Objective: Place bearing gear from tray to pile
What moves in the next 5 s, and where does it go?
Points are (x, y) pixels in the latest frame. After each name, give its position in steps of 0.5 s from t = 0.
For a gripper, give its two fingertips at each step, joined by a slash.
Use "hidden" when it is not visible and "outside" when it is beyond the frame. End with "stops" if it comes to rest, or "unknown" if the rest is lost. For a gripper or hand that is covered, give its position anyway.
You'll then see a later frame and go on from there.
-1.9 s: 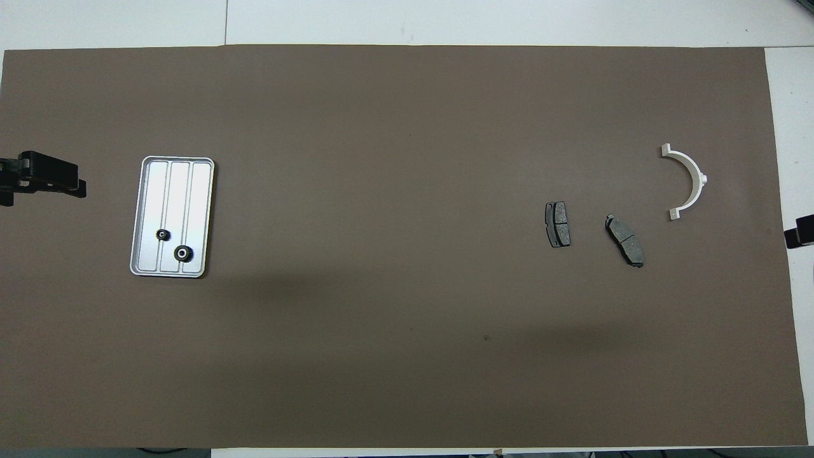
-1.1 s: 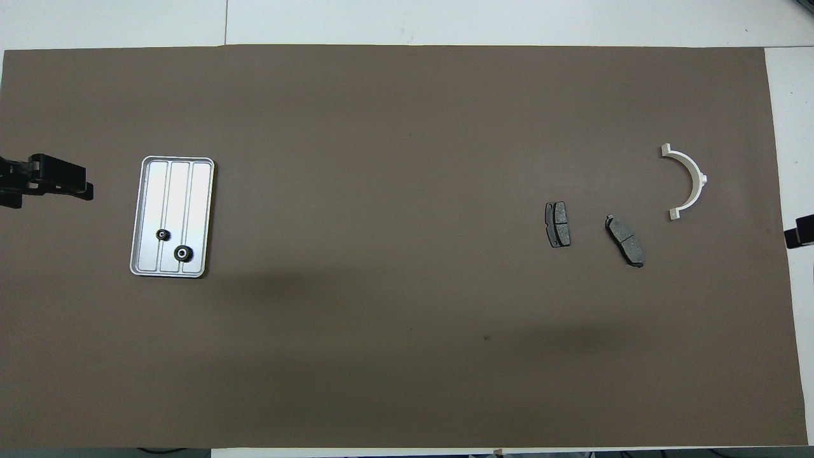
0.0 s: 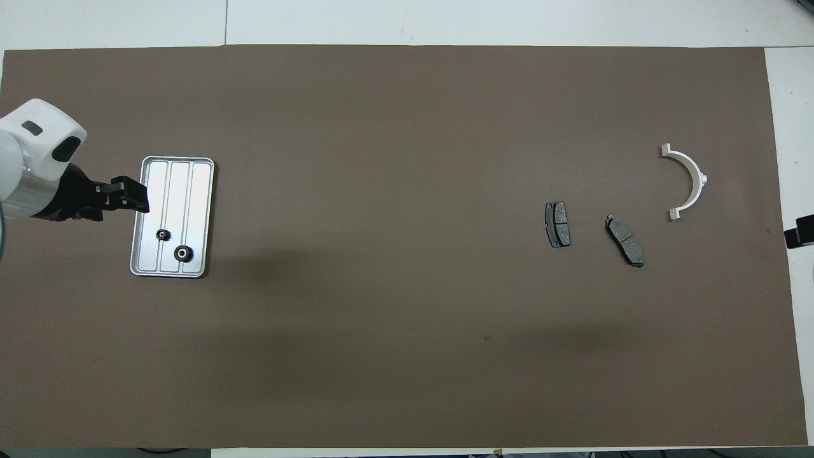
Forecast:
large black bearing gear: (183, 253) (183, 253) (183, 253) (183, 253) (183, 253) (184, 253) (184, 252) (201, 231) (264, 212) hidden hidden
robot's left gripper: (143, 204)/(97, 213) (163, 228)/(136, 234) (180, 241)/(155, 246) (190, 246)/(162, 252) (191, 246)/(165, 252) (196, 246)/(169, 252) (192, 246)/(176, 250) (191, 220)/(174, 224) (300, 201)/(284, 209) (390, 208)/(375, 216) (386, 203)/(373, 212)
robot's right gripper: outside/(794, 239) outside/(795, 237) outside/(795, 231) outside/(786, 212) (797, 171)/(728, 175) (761, 163)/(695, 166) (759, 164)/(694, 167) (759, 164)/(694, 167) (755, 162)/(689, 166) (744, 158)/(678, 162) (740, 158)/(675, 162)

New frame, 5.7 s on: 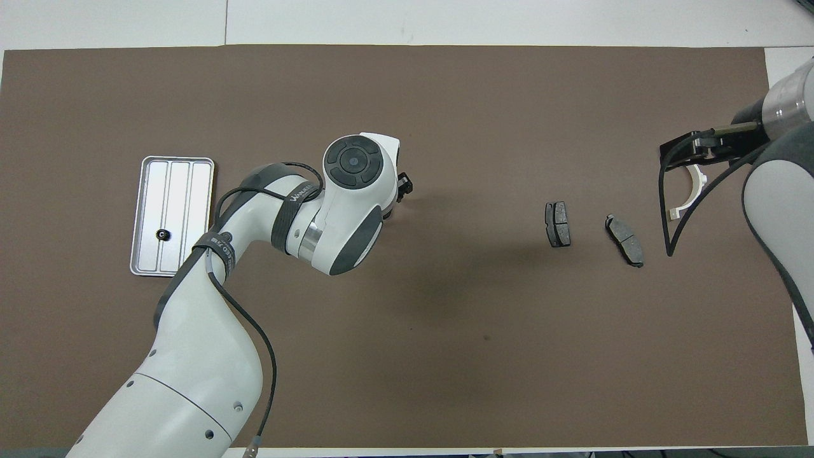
small black bearing gear: (163, 234) (163, 234) (163, 234) (163, 234) (163, 234) (163, 234) (163, 234) (181, 228) (203, 220) (221, 220) (218, 219)
robot's left gripper: (385, 196)/(352, 218) (291, 193)/(259, 205) (196, 213)/(161, 219) (176, 220)/(143, 222) (171, 228)/(142, 229) (172, 231)/(145, 233) (166, 232)/(155, 233) (165, 224)/(154, 225) (201, 216)/(190, 219) (222, 217)/(211, 221) (216, 217)/(205, 220)
robot's right gripper: (728, 159)/(663, 163) (669, 158)/(605, 160) (551, 187)/(493, 196) (494, 191)/(442, 200) (442, 205)/(394, 214) (422, 188)/(376, 196) (412, 179)/(369, 185) (403, 185)/(360, 189) (398, 193)/(357, 197) (399, 203)/(359, 207) (394, 203)/(371, 205)

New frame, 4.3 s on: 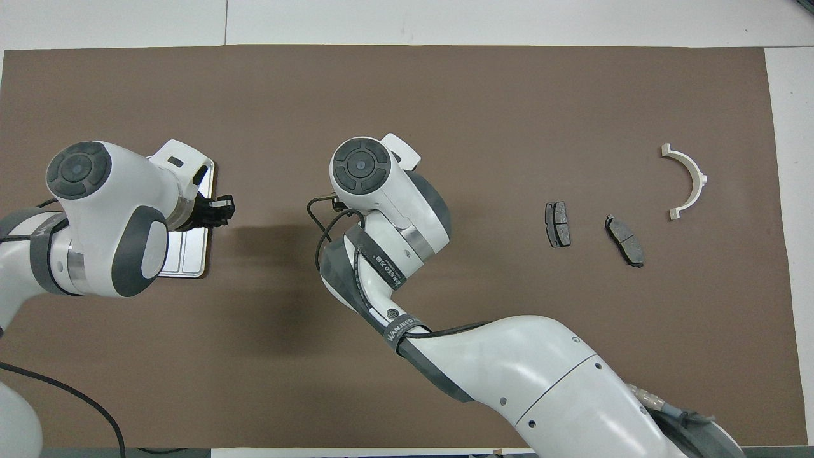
small black bearing gear: (223, 220) (219, 219) (218, 219) (230, 216) (251, 210) hidden hidden hidden hidden hidden (387, 209)
robot's left gripper: (221, 217)/(210, 220) (217, 217)/(205, 220) (218, 217)/(207, 221) (226, 215)/(215, 220) (282, 205)/(272, 211) (375, 202)/(365, 208) (382, 200)/(373, 206) (396, 207)/(386, 213) (393, 204)/(383, 209) (394, 196)/(365, 212) (314, 145)/(272, 176)
robot's right gripper: (396, 200)/(356, 204) (400, 204)/(362, 207) (391, 203)/(375, 204) (395, 198)/(379, 199) (450, 158)/(432, 158) (573, 111)/(554, 113) (641, 122)/(624, 125) (633, 154)/(617, 158) (622, 171)/(607, 175) (620, 172)/(605, 176) (629, 168)/(596, 176)

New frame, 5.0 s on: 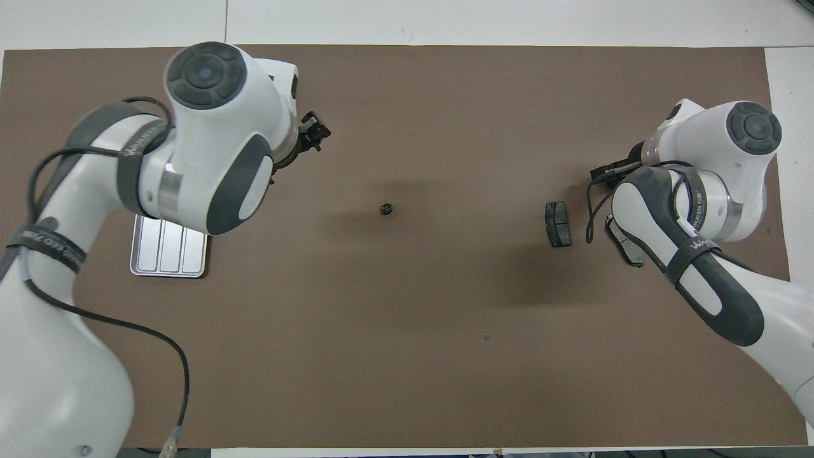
robot's left gripper: (311, 145)/(269, 176) (212, 156)/(158, 186) (73, 195)/(4, 223) (93, 208)/(27, 231) (99, 207)/(33, 228) (100, 207)/(34, 228) (108, 208)/(41, 228) (108, 209)/(41, 226) (111, 209)/(44, 226) (116, 210)/(49, 226) (120, 210)/(53, 226)
robot's right gripper: (629, 168)/(596, 176) (635, 152)/(591, 160) (544, 141)/(494, 154) (447, 188)/(404, 197) (414, 201)/(374, 209) (409, 195)/(372, 202) (405, 197)/(372, 203) (405, 199)/(373, 206) (400, 202)/(370, 208) (390, 203)/(379, 205) (394, 199)/(384, 201)

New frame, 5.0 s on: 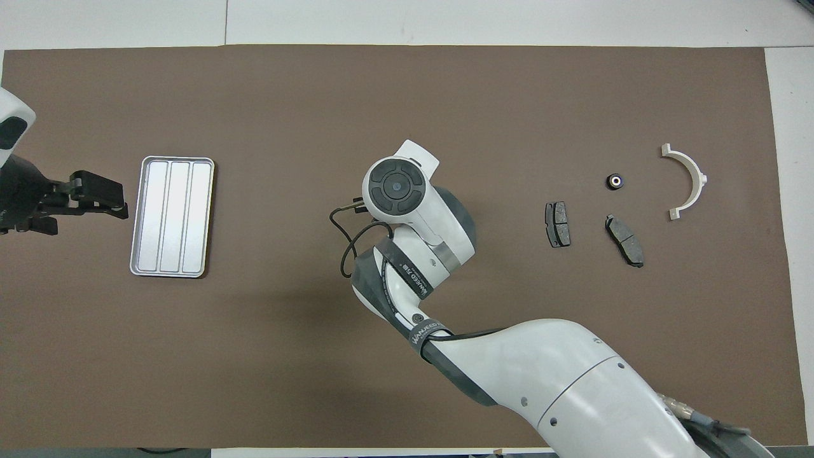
robot's right gripper: (395, 199)/(384, 201) (453, 160)/(441, 161) (576, 124)/(564, 126) (600, 140)/(588, 142) (591, 159)/(581, 161) (587, 169)/(576, 171) (585, 171)/(572, 173) (624, 151)/(576, 159) (744, 150)/(676, 156) outside/(745, 182) outside/(772, 215)

